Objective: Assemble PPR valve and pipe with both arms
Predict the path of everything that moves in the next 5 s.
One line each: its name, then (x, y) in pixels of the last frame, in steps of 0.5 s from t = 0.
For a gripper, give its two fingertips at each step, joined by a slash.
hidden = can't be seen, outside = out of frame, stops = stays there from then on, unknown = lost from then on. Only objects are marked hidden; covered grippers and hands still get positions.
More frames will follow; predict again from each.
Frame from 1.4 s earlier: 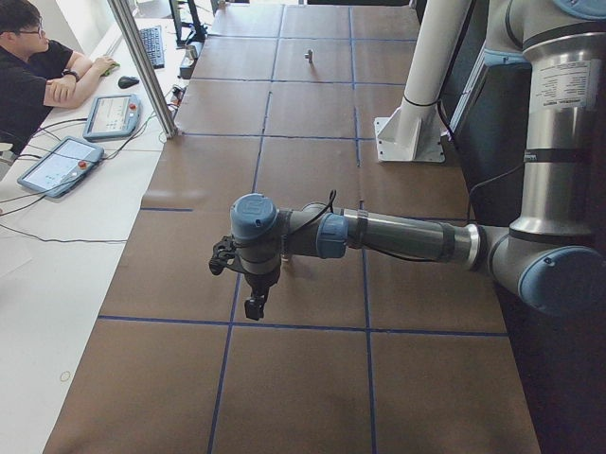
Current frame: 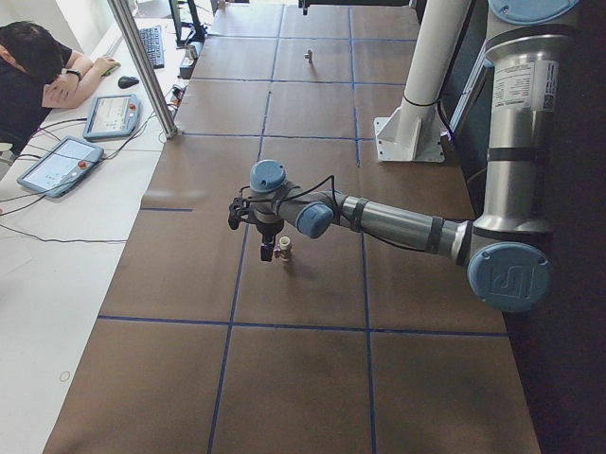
brass and white PPR valve: (284, 249) (284, 249) (284, 249) (284, 249) (284, 246) (284, 233) (291, 191) (299, 143) (298, 125) (301, 128) (301, 129)
robot's left gripper: (269, 259)/(274, 234) (278, 255)/(282, 231) (282, 254)/(286, 231) (283, 254)/(286, 233) (284, 248)/(285, 239) (284, 235)/(286, 226) (288, 189)/(287, 181) (299, 140)/(298, 134) (299, 120)/(298, 115) (303, 122)/(301, 117) (303, 126)/(301, 120)

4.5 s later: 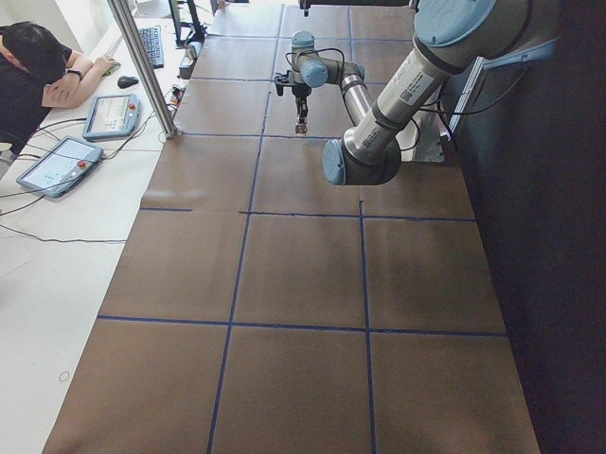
robot's left gripper: (303, 122)/(301, 117) (303, 126)/(301, 120) (304, 128)/(300, 116) (302, 132)/(301, 117) (289, 159)/(295, 143) (260, 223)/(273, 201) (276, 309)/(287, 278) (296, 329)/(303, 294) stops
robot's right gripper: (308, 17)/(304, 11) (308, 17)/(304, 11) (308, 17)/(304, 11) (308, 18)/(304, 11) (308, 18)/(303, 11) (306, 17)/(301, 11) (305, 17)/(301, 11) (303, 27)/(301, 21) (306, 45)/(304, 38) (311, 54)/(308, 46) (314, 57)/(311, 48)

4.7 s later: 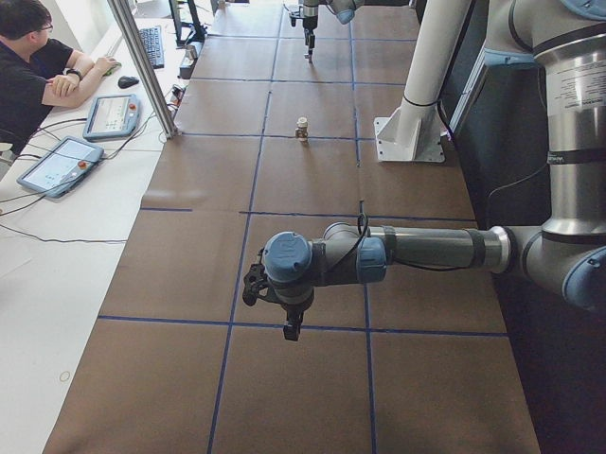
small metal pipe fitting: (309, 56) (309, 56) (309, 56) (309, 55) (303, 56) (297, 63) (296, 76) (294, 89) (296, 98) (300, 105) (304, 112)
robot's right gripper: (313, 55)/(310, 47) (315, 57)/(311, 49) (315, 58)/(311, 50) (313, 57)/(312, 55) (308, 56)/(307, 53) (297, 61)/(295, 59) (295, 75)/(296, 72) (295, 89)/(298, 86) (294, 102)/(298, 99) (303, 111)/(306, 107) (305, 113)/(308, 109)

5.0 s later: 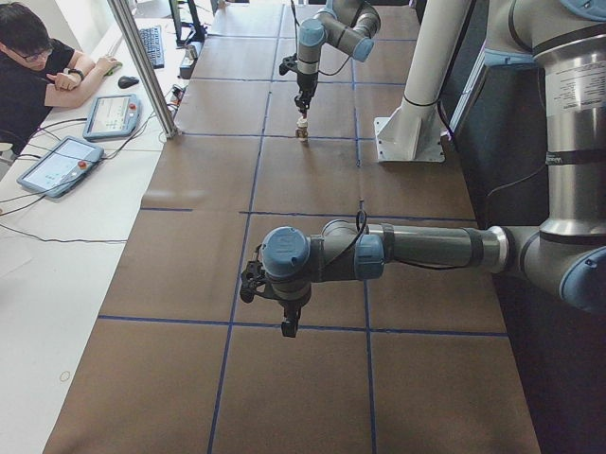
robot's right gripper: (304, 113)/(308, 109) (303, 114)/(307, 110) (303, 114)/(306, 110) (304, 116)/(307, 112) (305, 116)/(308, 112) (303, 118)/(306, 114) (301, 120)/(306, 114) (296, 119)/(305, 106) (278, 97)/(284, 83) (274, 56)/(275, 44) (289, 19)/(285, 10)

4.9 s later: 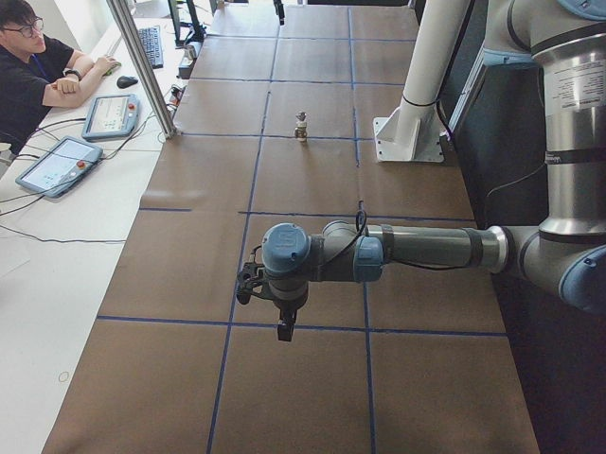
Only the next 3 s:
robot's left gripper: (290, 333)/(296, 298) (295, 342)/(302, 307) (299, 344)/(306, 309) (313, 351)/(318, 315) (315, 352)/(319, 316) (314, 351)/(319, 315) (311, 348)/(316, 312)
robot's right gripper: (284, 28)/(281, 19) (305, 3)/outside (318, 0)/outside (318, 2)/outside (319, 6)/outside stops

